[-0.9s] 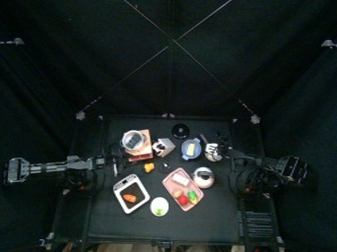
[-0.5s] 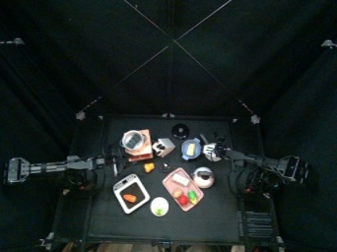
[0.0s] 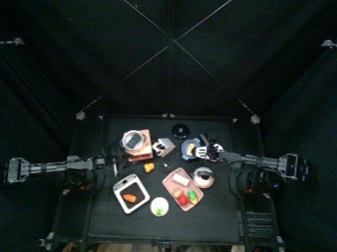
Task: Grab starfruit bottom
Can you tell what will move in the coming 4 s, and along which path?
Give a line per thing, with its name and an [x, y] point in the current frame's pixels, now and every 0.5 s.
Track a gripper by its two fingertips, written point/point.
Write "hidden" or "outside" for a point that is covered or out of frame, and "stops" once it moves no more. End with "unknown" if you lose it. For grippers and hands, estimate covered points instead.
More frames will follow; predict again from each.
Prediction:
white slotted spatula: [206, 153] [193, 160] [180, 183] [168, 204] [166, 210] [165, 210] [164, 212] stops
robot's right gripper: [191, 152]/[201, 152] [178, 160]/[188, 158] [161, 182]/[171, 178] [157, 211]/[168, 207] [154, 215]/[165, 211] [154, 215]/[165, 211] [153, 215]/[164, 212] stops

